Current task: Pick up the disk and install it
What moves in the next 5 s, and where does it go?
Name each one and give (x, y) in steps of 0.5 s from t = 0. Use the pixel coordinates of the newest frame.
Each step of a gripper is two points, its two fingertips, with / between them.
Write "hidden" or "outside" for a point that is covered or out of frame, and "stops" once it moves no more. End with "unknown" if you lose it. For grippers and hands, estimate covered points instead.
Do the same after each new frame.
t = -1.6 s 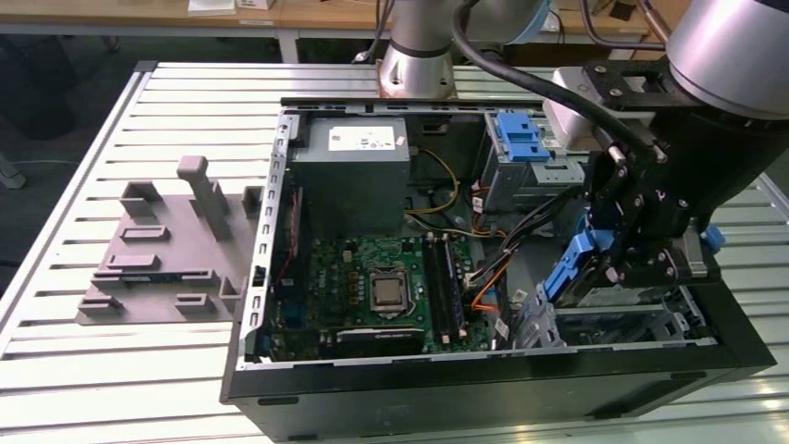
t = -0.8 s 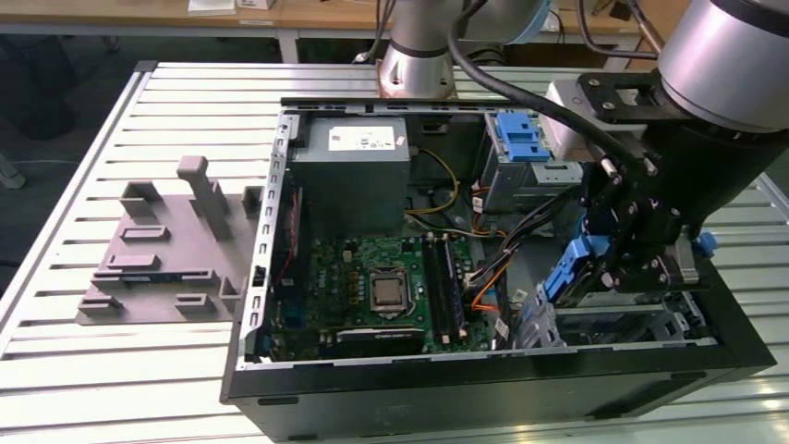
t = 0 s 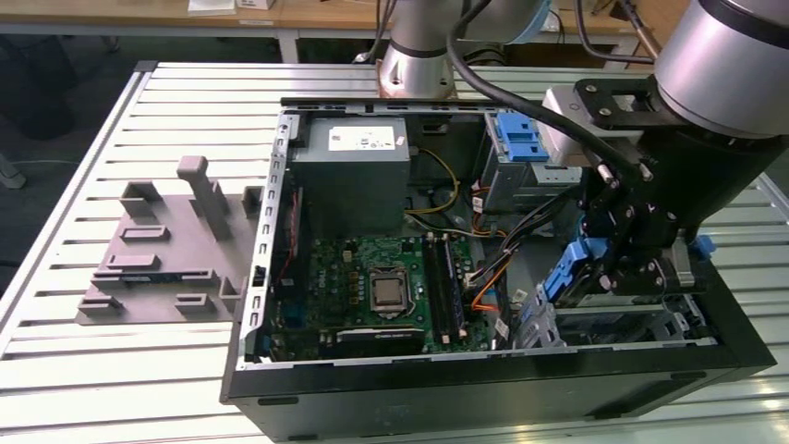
hard disk in blue caddy: (615, 284) (604, 298) (593, 313) stops
gripper: (583, 259)/(594, 286) (583, 259)/(594, 286) (582, 255)/(595, 289) (581, 253)/(596, 291) (583, 263)/(591, 284) (586, 275)/(586, 276) (586, 276)/(586, 277) (585, 276)/(586, 277) (585, 276)/(586, 277) (593, 276)/(593, 276) (606, 275)/(607, 276)

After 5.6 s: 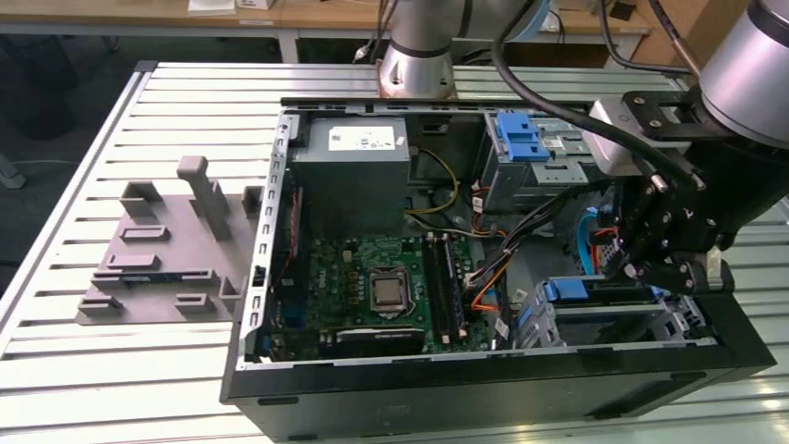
gripper: (617, 274)/(617, 275) (617, 269)/(618, 270) (621, 263)/(622, 263) (629, 258)/(629, 259) (629, 255)/(630, 255) (630, 249)/(631, 250) (630, 243)/(630, 244) (630, 239)/(631, 239) (629, 234)/(629, 234) stops

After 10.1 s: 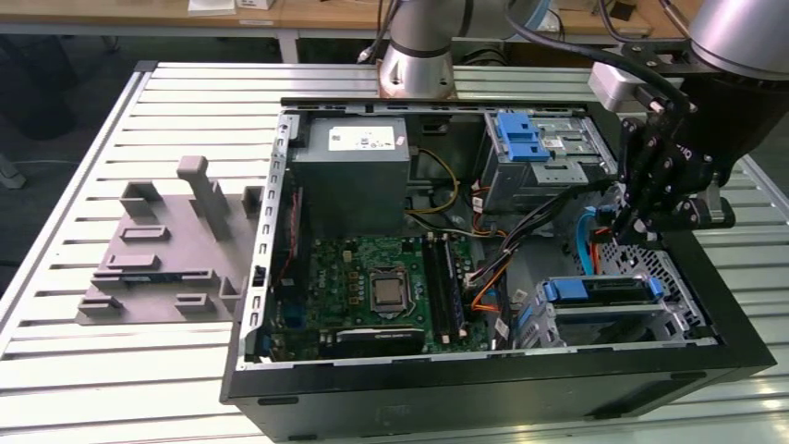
red cable with black connector: (598, 242) (598, 242) (598, 242) (598, 243) (598, 243) (598, 245) (599, 248) (602, 253) (601, 255) stops
gripper: (624, 232)/(627, 237) (623, 229)/(629, 240) (623, 229)/(630, 240) (625, 229)/(631, 240) (626, 232)/(629, 237) (624, 235)/(627, 240) (627, 245)/(630, 250) (629, 251)/(632, 257) (623, 254)/(626, 260) (624, 263)/(627, 269) (624, 263)/(627, 269)

